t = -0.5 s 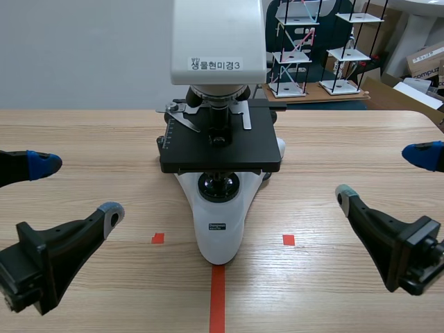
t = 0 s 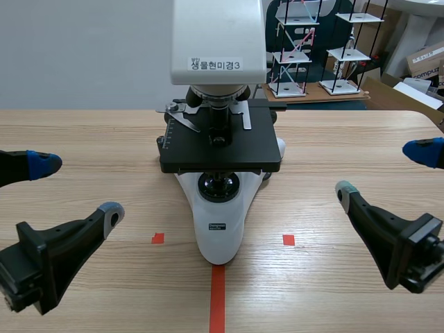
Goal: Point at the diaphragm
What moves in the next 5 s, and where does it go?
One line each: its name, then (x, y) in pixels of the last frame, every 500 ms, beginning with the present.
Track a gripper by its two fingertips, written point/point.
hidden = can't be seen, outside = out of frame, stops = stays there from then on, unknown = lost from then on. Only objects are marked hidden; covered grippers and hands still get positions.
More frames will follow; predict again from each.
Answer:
robot's left gripper: (58, 168)/(111, 205) (58, 168)/(111, 205) (58, 168)/(111, 205) (58, 168)/(111, 205) (59, 165)/(108, 198) (75, 196)/(75, 196) (120, 238)/(120, 238) (134, 238)/(134, 238) (137, 210)/(137, 210) (143, 206)/(143, 206) (141, 197)/(141, 197)
robot's right gripper: (355, 189)/(419, 151) (355, 193)/(418, 155) (355, 193)/(418, 155) (355, 193)/(418, 155) (355, 208)/(416, 171) (355, 208)/(416, 170) (354, 203)/(416, 166) stops

